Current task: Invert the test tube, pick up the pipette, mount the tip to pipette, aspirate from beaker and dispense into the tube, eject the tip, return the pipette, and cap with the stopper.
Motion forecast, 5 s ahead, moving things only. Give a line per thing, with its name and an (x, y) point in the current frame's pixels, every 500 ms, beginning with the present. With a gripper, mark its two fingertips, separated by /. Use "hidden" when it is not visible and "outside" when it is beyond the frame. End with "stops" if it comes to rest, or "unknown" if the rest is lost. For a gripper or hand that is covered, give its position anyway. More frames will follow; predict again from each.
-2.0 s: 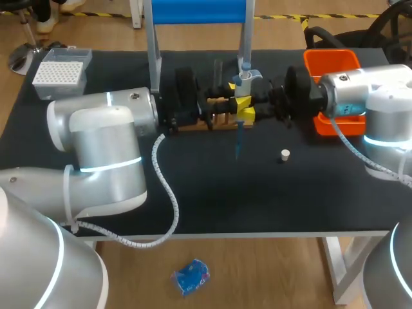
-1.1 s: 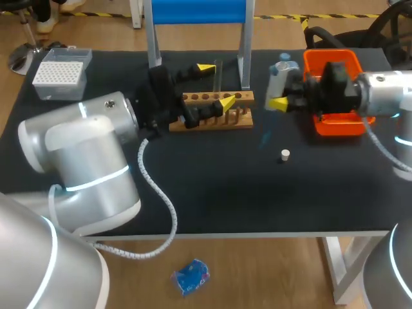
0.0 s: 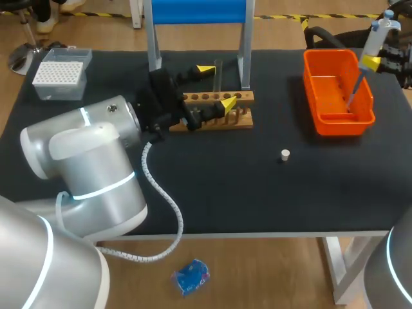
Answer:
robot's left gripper: (217, 70)/(235, 97) (217, 70)/(235, 97) (217, 70)/(236, 97) (221, 52)/(240, 83) (256, 13)/(273, 41) outside/(311, 24) outside/(320, 19) (341, 1)/(347, 10) (369, 6)/(369, 6) (368, 7)/(369, 7) (374, 9)/(374, 10)

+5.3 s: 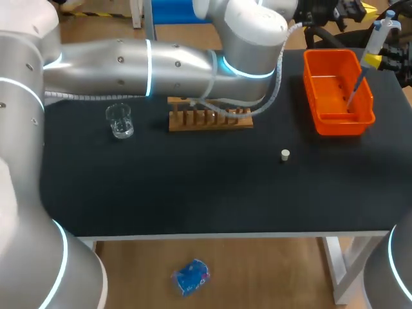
translucent blue pipette tip: (350, 99) (350, 99) (350, 99) (350, 99) (349, 99) (349, 101) (347, 106) (342, 114) (337, 121) stops
robot's left gripper: (377, 11)/(377, 11) (379, 11)/(379, 11) (382, 13)/(382, 13) (383, 16)/(383, 16) (384, 19)/(384, 19) (383, 21)/(383, 21) (380, 24)/(380, 24) (385, 9)/(385, 9) outside/(385, 1) (346, 15)/(360, 37) (328, 17)/(342, 41)

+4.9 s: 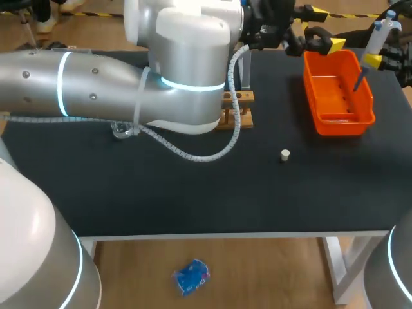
white and blue pipette: (373, 48) (371, 52) (350, 63) (313, 89) (307, 95) (281, 104) (258, 108) (240, 110) (235, 111) stops
robot's left gripper: (328, 17)/(343, 41) (308, 20)/(325, 43) (267, 69)/(286, 95) (242, 83)/(259, 110) (242, 86)/(256, 116) (238, 84)/(250, 113) (238, 90)/(250, 118) (239, 92)/(251, 119) (242, 98)/(248, 113) stops
robot's right gripper: (362, 55)/(363, 49) (360, 59)/(361, 52) (338, 72)/(337, 65) (302, 100)/(300, 93) (301, 104)/(298, 96) (271, 117)/(269, 109) (245, 117)/(242, 109) (232, 122)/(228, 114) (228, 124)/(224, 117) stops

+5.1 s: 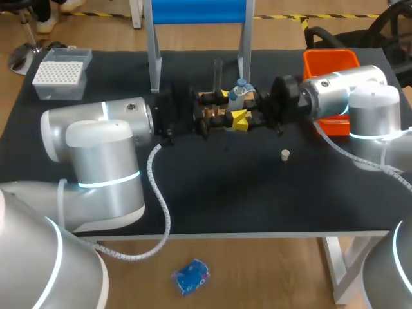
white and blue pipette: (235, 111) (235, 111) (235, 113) (234, 113) (236, 115) (236, 112) (215, 92) (202, 69) (191, 60) (186, 47) (180, 36)
robot's left gripper: (239, 98)/(246, 111) (238, 97)/(245, 110) (239, 102)/(243, 110) (239, 101)/(245, 113) (241, 103)/(245, 111) (241, 101)/(245, 109) (220, 76)/(225, 83) (201, 49)/(208, 54) (192, 47)/(200, 51) (184, 30)/(192, 32) (176, 21)/(184, 22)
robot's right gripper: (227, 124)/(223, 116) (227, 125)/(223, 117) (227, 127)/(223, 119) (227, 127)/(223, 119) (228, 128)/(224, 121) (230, 127)/(224, 117) (256, 117)/(246, 91) (267, 97)/(263, 70) (265, 89)/(265, 65) (244, 67)/(253, 48) (226, 48)/(238, 33)

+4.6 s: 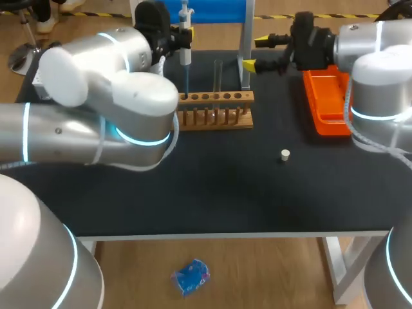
white and blue pipette: (185, 44) (178, 34) (172, 26) (165, 18) (161, 14) hidden hidden hidden hidden hidden hidden
robot's left gripper: (183, 28)/(191, 29) (174, 19)/(183, 19) (168, 14)/(176, 14) (164, 11)/(173, 11) (163, 6)/(171, 6) (161, 6)/(170, 7) (162, 13)/(170, 13) (164, 16)/(172, 17) (163, 17)/(177, 18) (162, 19)/(183, 20) (160, 33)/(190, 38)
robot's right gripper: (241, 62)/(251, 44) (222, 46)/(234, 31) (207, 37)/(221, 24) stops

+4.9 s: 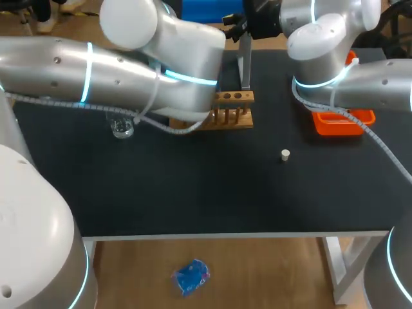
robot's left gripper: (161, 29)/(191, 34) (165, 39)/(193, 53) (180, 50)/(201, 73) (189, 54)/(203, 78) (191, 55)/(201, 77) (190, 48)/(198, 68) (192, 47)/(201, 66) stops
robot's right gripper: (205, 35)/(220, 22) (205, 36)/(219, 23) (228, 45)/(241, 30) (259, 68)/(269, 50) (268, 69)/(278, 50) (283, 87)/(293, 67) (297, 111)/(306, 90) (301, 119)/(310, 98) (295, 127)/(308, 109) (286, 147)/(301, 128) (281, 150)/(295, 134)

